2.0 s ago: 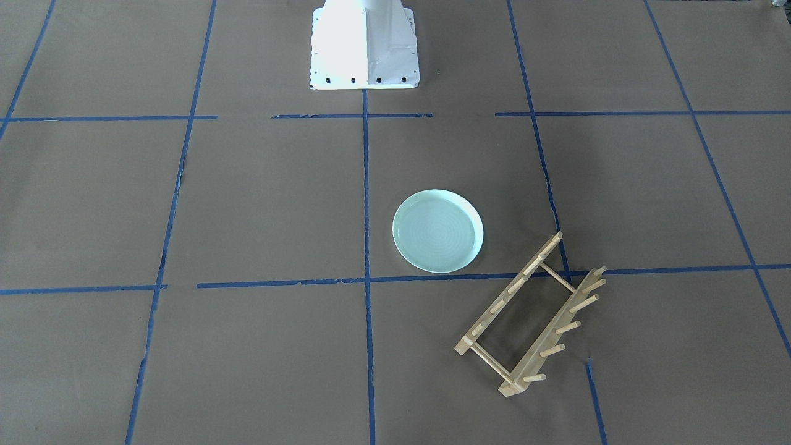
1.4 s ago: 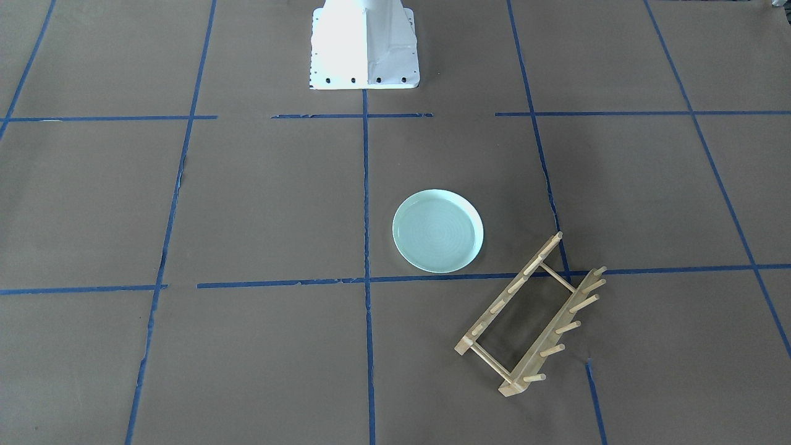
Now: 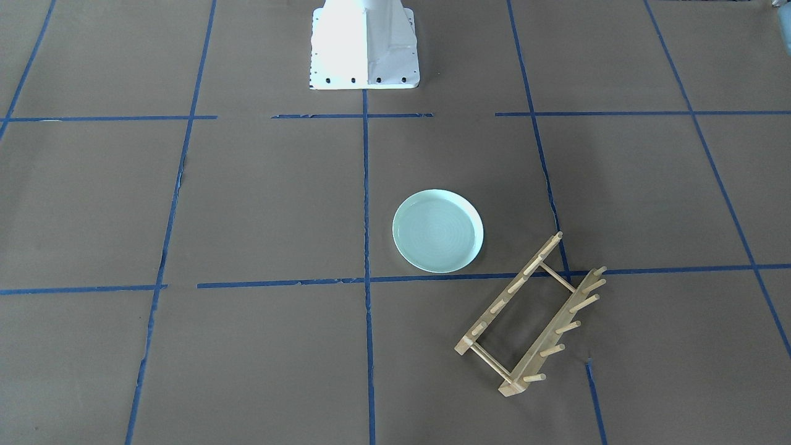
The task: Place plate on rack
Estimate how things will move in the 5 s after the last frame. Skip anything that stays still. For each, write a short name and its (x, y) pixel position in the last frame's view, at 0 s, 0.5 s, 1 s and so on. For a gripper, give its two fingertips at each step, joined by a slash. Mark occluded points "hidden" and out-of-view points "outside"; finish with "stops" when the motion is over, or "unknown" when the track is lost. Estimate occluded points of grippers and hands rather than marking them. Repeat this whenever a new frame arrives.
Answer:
robot's left gripper: outside outside/(729, 170) (680, 186)/(615, 168) (524, 168)/(467, 162) (439, 183)/(388, 184) (415, 214)/(370, 217) (418, 233)/(377, 236) (417, 232)/(380, 234) (414, 233)/(384, 234) (400, 233)/(395, 233) (396, 228)/(395, 228)

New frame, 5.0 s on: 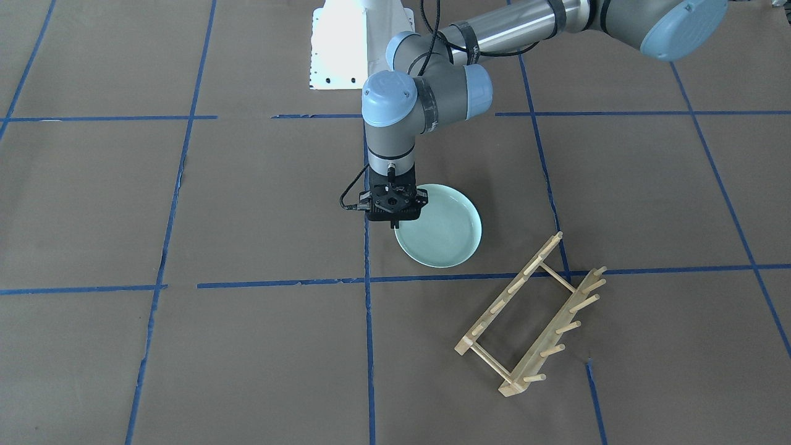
light teal plate: (438, 226) (444, 188) (481, 186) (522, 189) (560, 193) (556, 207) (563, 252) (570, 297) (570, 323) (561, 325) (553, 327)
robot's left gripper: (396, 227)/(395, 227) (398, 187)/(397, 187) (437, 161)/(435, 161) (492, 160)/(490, 159) (534, 153)/(533, 151) (549, 165)/(549, 164) (572, 217)/(571, 216) (579, 270)/(579, 269) (587, 313)/(588, 313) (567, 316)/(567, 315) (564, 312)/(564, 311)

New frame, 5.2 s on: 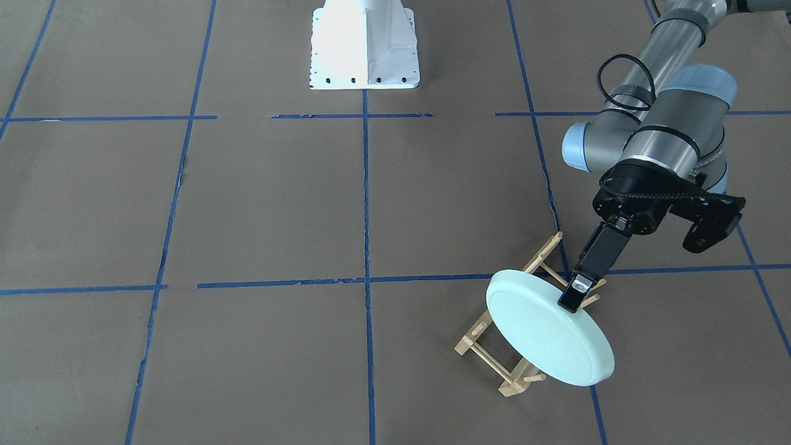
light teal plate: (550, 328) (546, 323) (543, 321) (544, 324) (541, 327) (532, 333) (522, 341) stops
robot's left gripper: (564, 311)/(565, 310) (556, 309)/(557, 308) (564, 307)/(565, 307) (564, 313)/(565, 313) (562, 320)/(562, 320) (553, 319)/(555, 319) (554, 311)/(565, 309) (573, 306)/(570, 298) (627, 286)/(594, 271) (741, 296)/(679, 282) outside/(758, 276)

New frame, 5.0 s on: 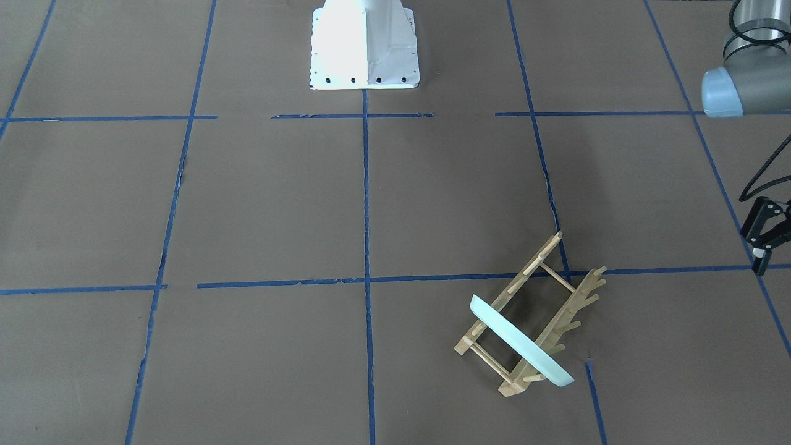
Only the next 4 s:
robot's left gripper: outside/(762, 275) outside outside outside outside outside outside stops

